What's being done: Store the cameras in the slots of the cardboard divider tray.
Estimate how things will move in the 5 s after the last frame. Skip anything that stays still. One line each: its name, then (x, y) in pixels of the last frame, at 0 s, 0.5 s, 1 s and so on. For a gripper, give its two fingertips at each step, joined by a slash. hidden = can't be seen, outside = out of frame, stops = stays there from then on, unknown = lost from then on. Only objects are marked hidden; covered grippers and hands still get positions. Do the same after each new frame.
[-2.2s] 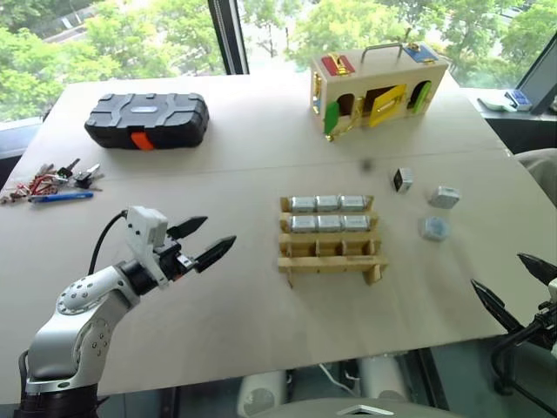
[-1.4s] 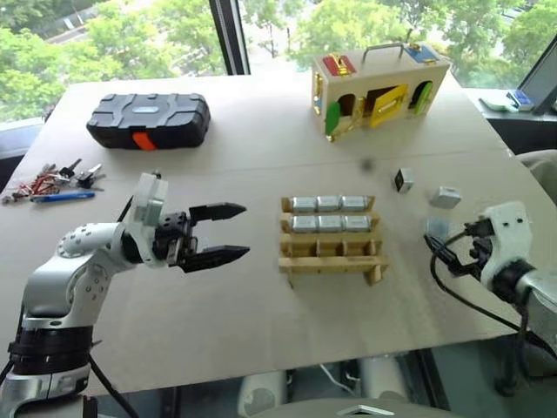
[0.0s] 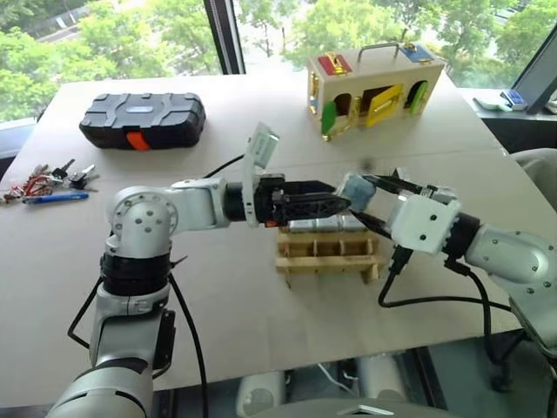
small silver camera: (356, 192) (346, 195) (325, 207) (302, 224) (298, 237) (301, 244) stops
small silver camera: (445, 197) (445, 197) (445, 197) (445, 197) (445, 197) (445, 197) (445, 197) (442, 196) (432, 192) (431, 206) (442, 219)
left gripper: (337, 189)/(351, 203) (332, 185)/(350, 196) (318, 195)/(328, 207) (301, 212)/(304, 229) (297, 226)/(300, 244) (298, 216)/(302, 241) (266, 208)/(273, 239) (245, 219)/(252, 252) (245, 225)/(253, 260) (246, 226)/(254, 263) (248, 228)/(256, 264)
right gripper: (362, 176)/(349, 210) (349, 177)/(338, 212) (386, 197)/(373, 242) (424, 217)/(411, 274) (423, 217)/(410, 275) (433, 205)/(412, 255) (446, 191)/(422, 226) (451, 183)/(430, 211) (443, 184)/(430, 201) (431, 183)/(424, 195) (446, 192)/(428, 206)

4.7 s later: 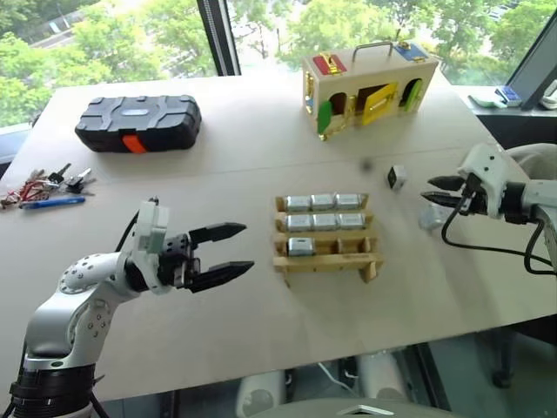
small silver camera: (433, 217) (448, 220) (453, 222) (455, 223) (414, 205) (363, 182) (340, 173) (327, 183) (317, 214) (324, 231) (330, 235)
left gripper: (247, 226)/(255, 263) (249, 229)/(256, 265) (253, 228)/(260, 265) (254, 232)/(259, 270) (280, 214)/(288, 241) (313, 190)/(325, 202) (327, 177)/(342, 182) (317, 180)/(330, 189) (309, 205)/(318, 222) (316, 220)/(322, 239) (324, 224)/(328, 243)
right gripper: (427, 181)/(420, 193) (458, 199)/(433, 215) (468, 208)/(439, 226) (462, 210)/(439, 228) (418, 191)/(401, 214) (365, 166)/(354, 196) (341, 156)/(332, 190) (379, 166)/(360, 207) (414, 183)/(394, 234) (416, 197)/(398, 251) (416, 205)/(396, 259)

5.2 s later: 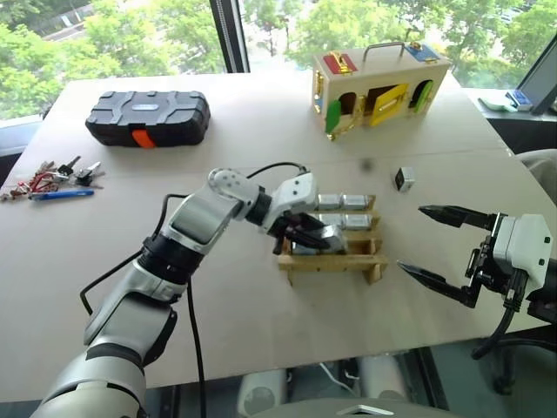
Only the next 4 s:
silver camera with black face: (401, 179) (401, 179) (401, 179) (400, 179) (397, 177) (392, 183) (349, 224) (351, 238) (355, 246)
left gripper: (326, 226)/(330, 246) (324, 226)/(324, 249) (299, 213)/(299, 243) (258, 201)/(265, 236) (234, 215)/(245, 250) (234, 215)/(245, 252) (235, 230)/(241, 271) (231, 237)/(235, 279) (231, 236)/(236, 277)
right gripper: (418, 208)/(397, 262) (420, 207)/(398, 260) (426, 190)/(400, 226) (428, 165)/(400, 180) (409, 152)/(389, 173) (394, 168)/(382, 182) (341, 212)/(335, 232) (343, 226)/(337, 249) (346, 233)/(343, 254)

